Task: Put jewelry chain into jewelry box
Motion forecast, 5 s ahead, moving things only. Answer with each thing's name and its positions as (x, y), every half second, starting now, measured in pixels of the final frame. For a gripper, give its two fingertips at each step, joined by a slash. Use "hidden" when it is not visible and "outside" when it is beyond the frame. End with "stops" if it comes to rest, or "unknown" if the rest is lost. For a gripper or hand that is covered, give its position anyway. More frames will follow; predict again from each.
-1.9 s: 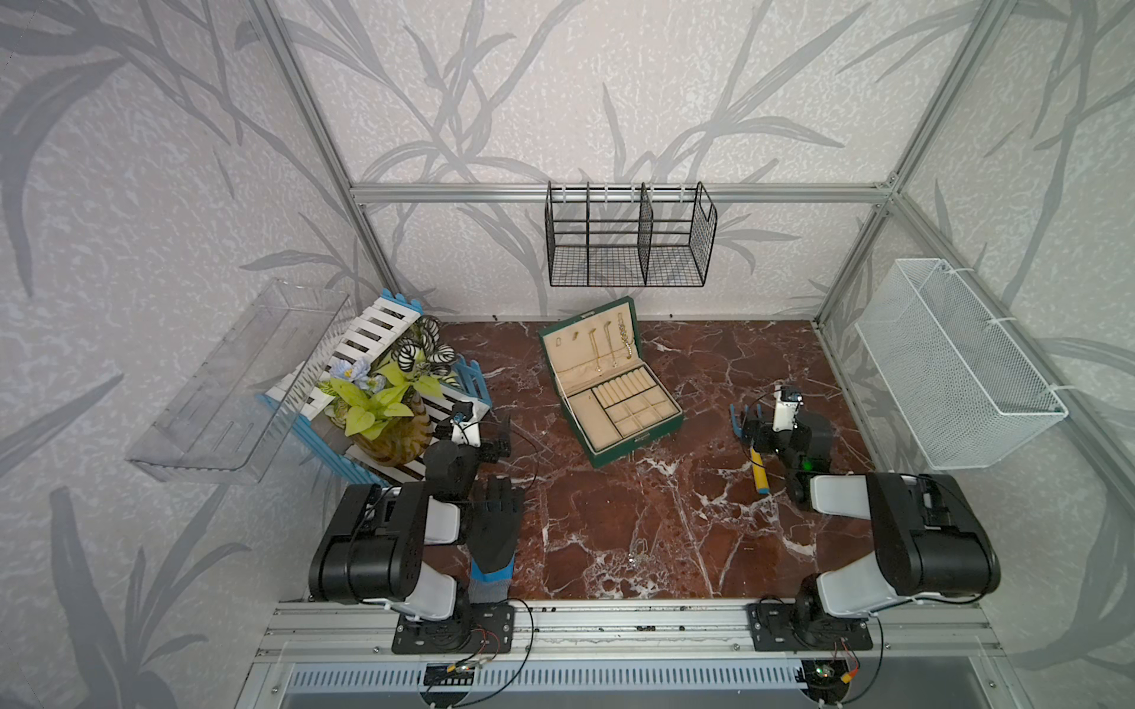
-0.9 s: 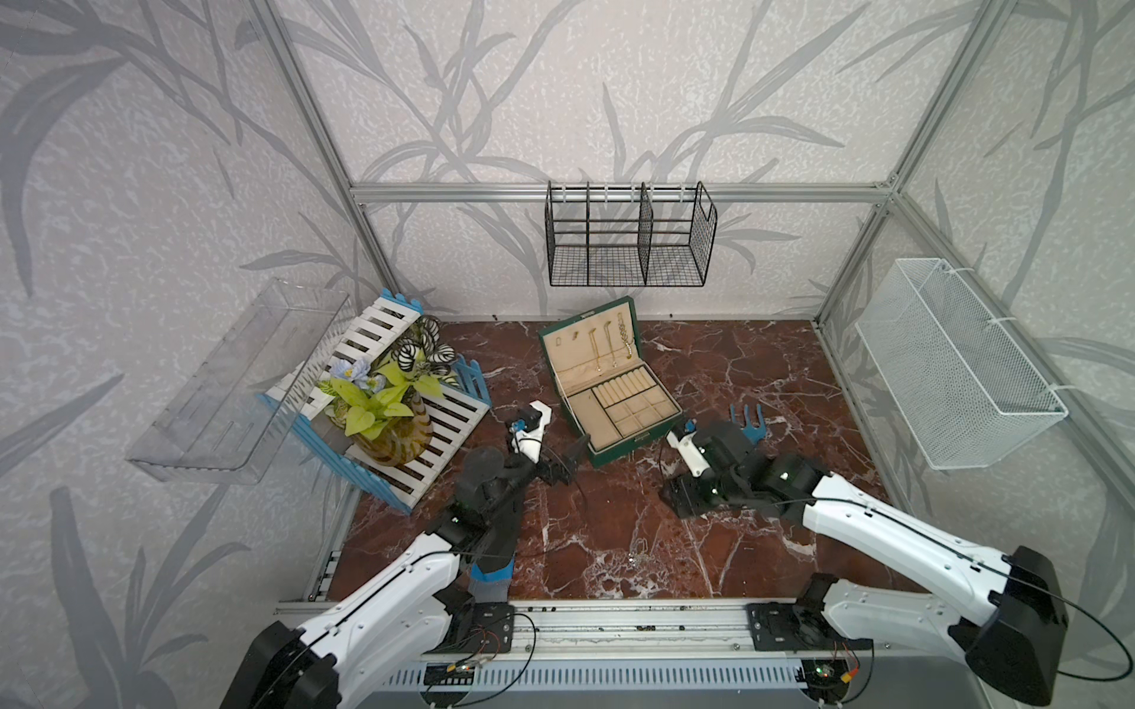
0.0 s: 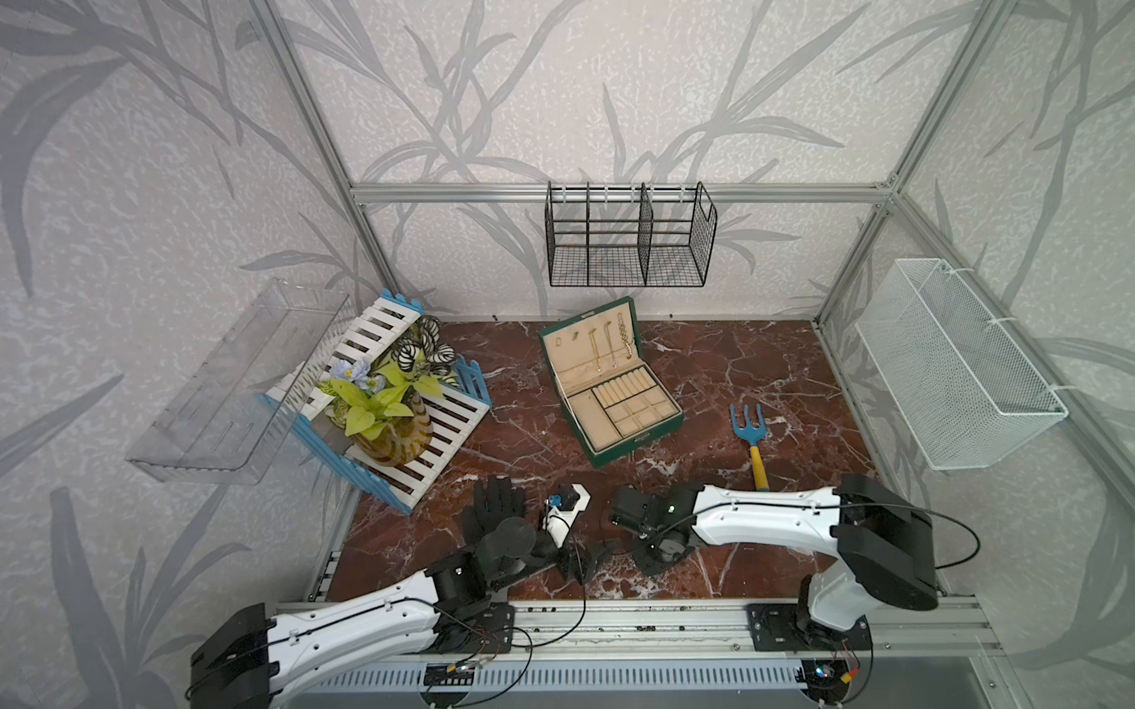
robot's left gripper: (590, 505)/(618, 541) (584, 506)/(613, 541) (580, 505)/(610, 538) (583, 497)/(614, 529) (588, 490)/(616, 519) (586, 491)/(615, 520) (585, 489)/(614, 518) (587, 488)/(614, 515) stops
robot's right gripper: (645, 567)/(658, 559) (643, 564)/(651, 558) (657, 539)/(658, 538) (660, 500)/(661, 499) (649, 522)/(665, 514) (645, 536)/(664, 527) (647, 528)/(648, 528) (651, 513)/(652, 512) (649, 498)/(651, 497) (644, 521)/(661, 514) (648, 523)/(657, 521)

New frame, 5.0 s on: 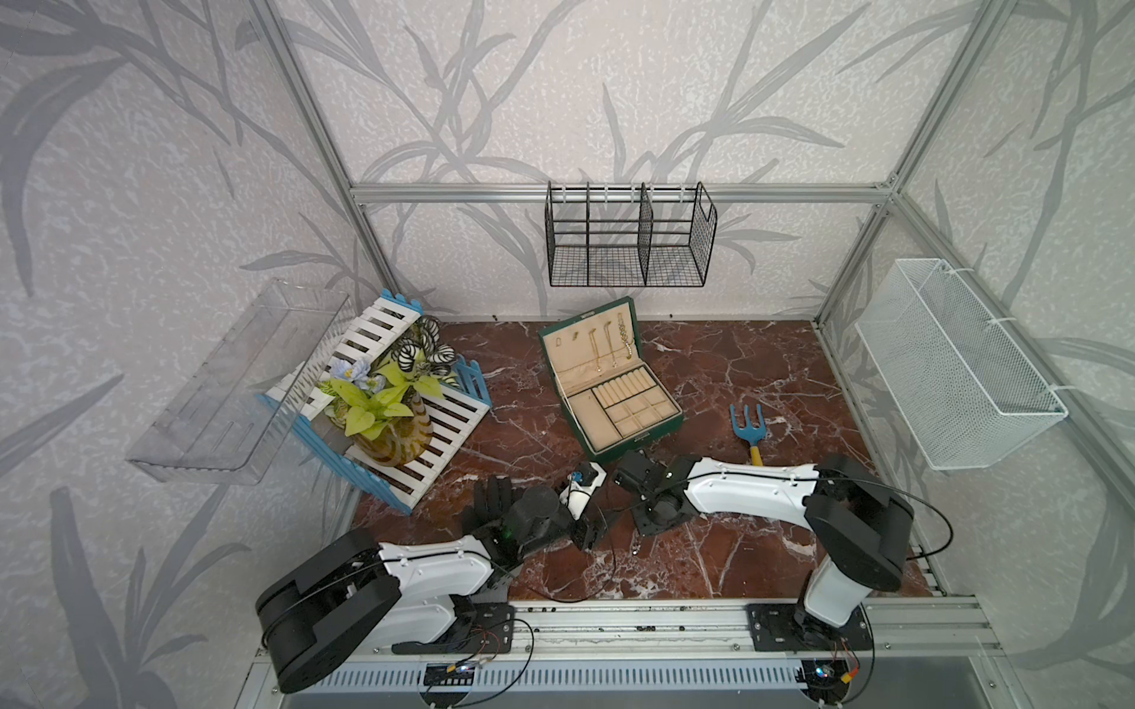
thin silver jewelry chain: (635, 542) (635, 542) (636, 541) (638, 538) (641, 534) (644, 531) (646, 528) (647, 525) (645, 523) (644, 517) (647, 494)
robot's left gripper: (600, 488)/(621, 512) (599, 490)/(620, 514) (598, 492)/(619, 516) (602, 498)/(622, 522) (626, 502)/(640, 523) (642, 507)/(652, 521) (650, 512)/(656, 522) (655, 515)/(656, 517) (650, 515)/(651, 517) (645, 512)/(646, 514) (646, 483)/(647, 485)
robot's right gripper: (648, 523)/(657, 521) (649, 520)/(651, 520) (648, 517)/(650, 516) (651, 510)/(653, 509) (651, 505)/(652, 505) (653, 505)/(655, 504) (654, 500)/(656, 499) (656, 497)/(657, 497) (666, 493)/(668, 493) (661, 502)/(671, 500) (664, 492)/(692, 485)

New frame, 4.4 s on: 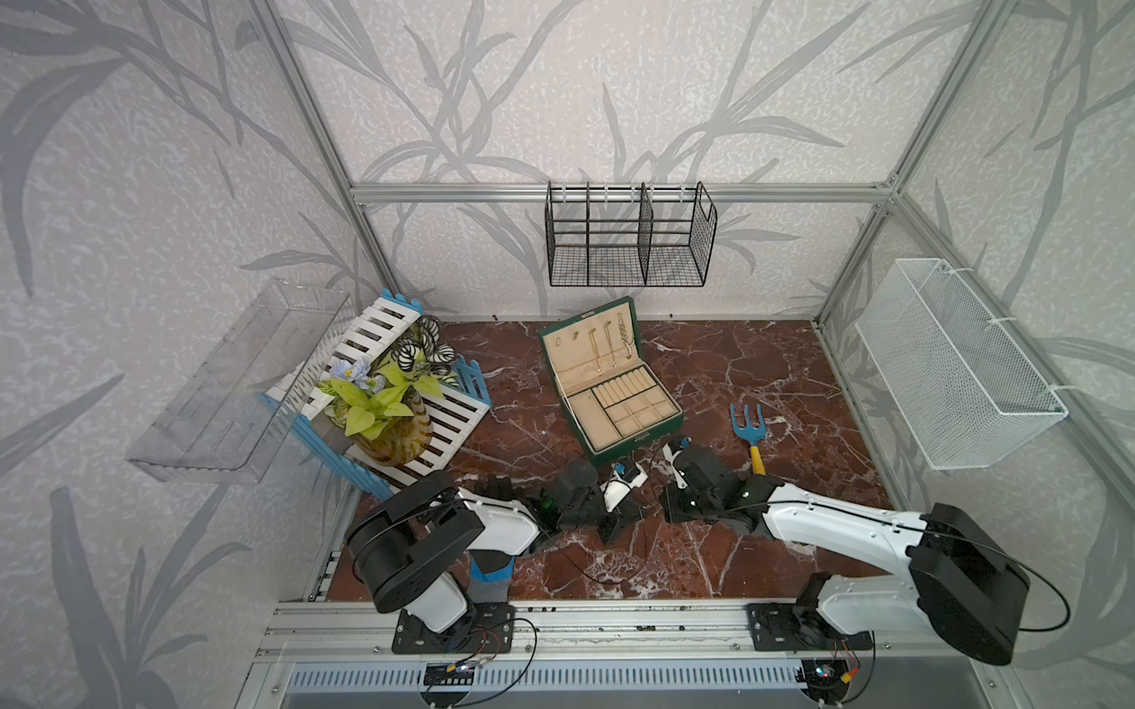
thin silver jewelry chain: (644, 521) (647, 498) (652, 477) (661, 467) (665, 464) (669, 471) stops
robot's left gripper: (645, 513)/(646, 515) (646, 490)/(647, 492) (656, 448)/(657, 450) (667, 440)/(668, 442) (671, 437)/(671, 439) (656, 429)/(657, 431) (617, 471)/(619, 473) (610, 472)/(629, 497) (625, 448)/(647, 486) (652, 447)/(662, 475) (669, 467)/(674, 487)
robot's right gripper: (661, 500)/(664, 499) (662, 494)/(688, 489) (660, 490)/(691, 473) (646, 481)/(673, 457) (645, 466)/(663, 452) (659, 450)/(661, 449) (658, 435)/(659, 435) (652, 453)/(653, 452) (660, 448)/(661, 447) (661, 443)/(662, 442) (664, 434)/(665, 433)

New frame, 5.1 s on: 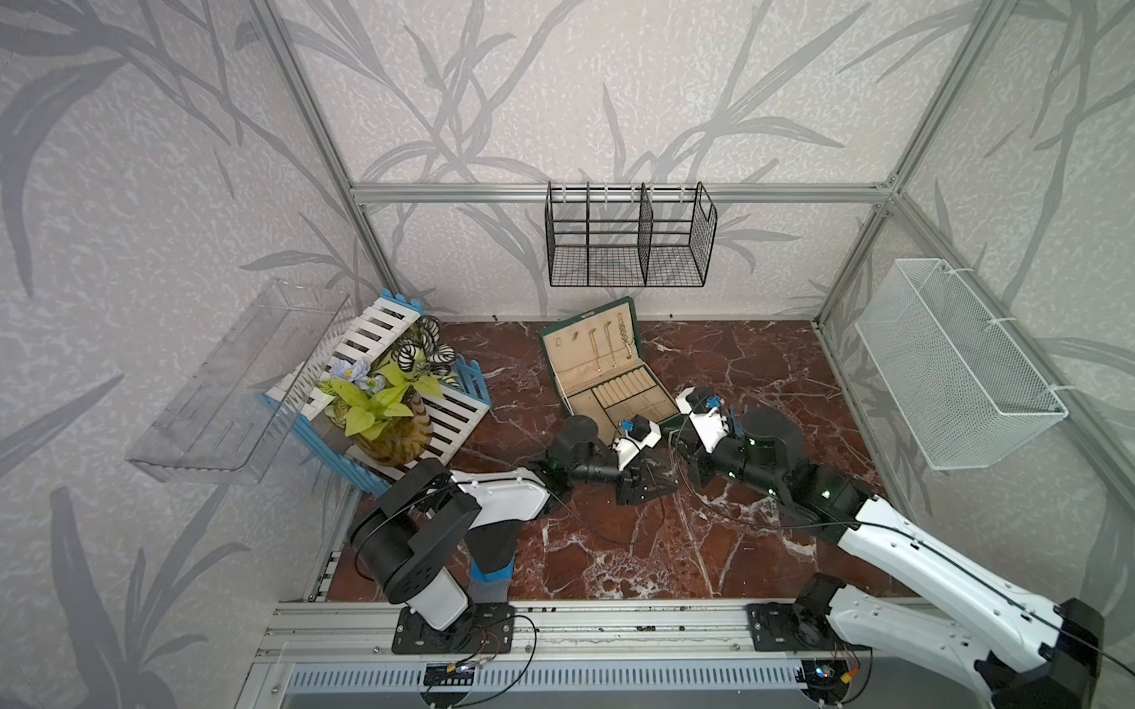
thin silver jewelry chain: (677, 471) (679, 471) (681, 471) (687, 475) (682, 491) (674, 495) (672, 488) (671, 483) (676, 480) (678, 485) (683, 488)
robot's left gripper: (671, 467)/(676, 487) (665, 465)/(670, 479) (669, 466)/(672, 473) (669, 468)/(669, 470) (658, 468)/(659, 470) (658, 469)/(658, 471) (665, 467)/(665, 468) (676, 469)/(677, 471) (674, 473)/(675, 475) (662, 468)/(665, 472) (636, 438)/(650, 450)
robot's right gripper: (665, 433)/(666, 432) (665, 433)/(666, 432) (666, 432)/(667, 431) (677, 428)/(678, 427) (680, 484)/(681, 483) (662, 491)/(676, 480) (656, 473)/(669, 459) (660, 456)/(668, 448) (672, 448)/(673, 447) (666, 456)/(667, 455) (675, 456)/(676, 455)

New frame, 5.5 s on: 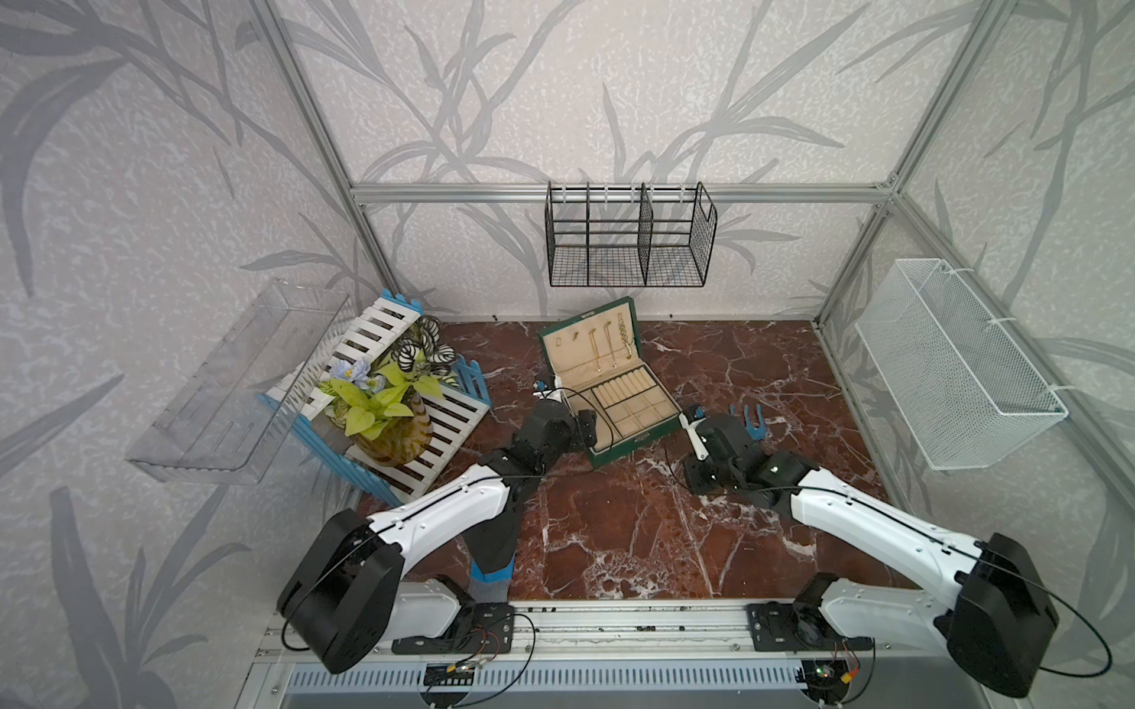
thin silver jewelry chain: (688, 491) (692, 495) (696, 483) (703, 473) (696, 467) (690, 464) (688, 463) (686, 463) (686, 464) (676, 455) (658, 439)
green jewelry box: (610, 383) (610, 383) (625, 412) (639, 442) stops
robot's left gripper: (559, 418)/(594, 414) (569, 430)/(597, 423) (573, 445)/(584, 444) (583, 479)/(603, 483) (588, 404)/(605, 421) (615, 379)/(623, 395) (619, 376)/(624, 391) (620, 383)/(621, 386) (621, 393)/(621, 394) (617, 389)/(622, 407) (599, 397)/(614, 419)
robot's right gripper: (686, 463)/(688, 462) (691, 464)/(693, 464) (700, 450)/(701, 450) (700, 446)/(701, 446) (696, 443)/(697, 443) (686, 445)/(687, 445) (687, 442)/(688, 442) (686, 443)/(687, 443) (686, 443)/(687, 443) (684, 446)/(685, 446) (664, 425)/(665, 424)

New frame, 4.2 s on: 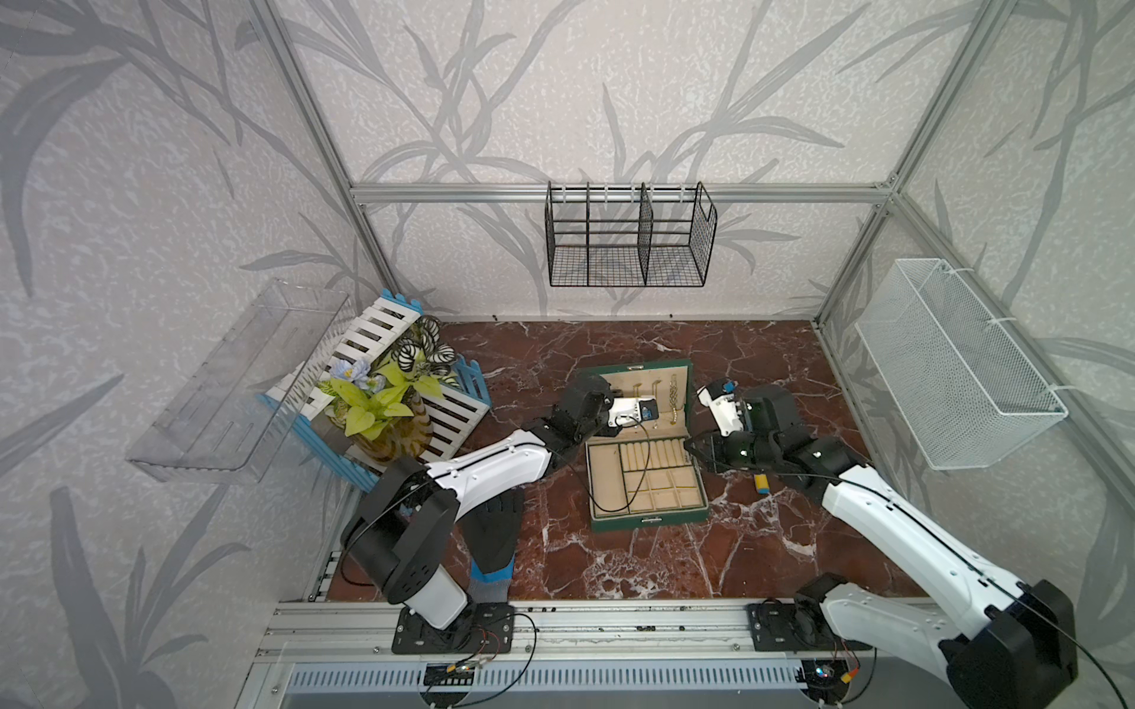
thin silver jewelry chain: (686, 464) (669, 448) (651, 432) (632, 431) (626, 430) (626, 429) (626, 429) (626, 428) (624, 420) hidden hidden
robot's left gripper: (620, 395)/(620, 395) (617, 381)/(628, 405) (599, 405)/(614, 426) (609, 407)/(621, 424) (620, 409)/(626, 420) (608, 402)/(615, 413) (622, 416)/(626, 425) (630, 417)/(631, 420) (617, 408)/(617, 409) (607, 395)/(608, 395) (609, 388)/(610, 388)
robot's right gripper: (685, 445)/(686, 445) (678, 445)/(679, 445) (650, 415)/(651, 414) (628, 414)/(629, 413) (625, 415)/(626, 414) (626, 413)/(626, 412) (624, 412)/(625, 412) (624, 412)/(625, 411) (624, 399)/(625, 399) (619, 386)/(620, 386) (623, 382)/(625, 381)

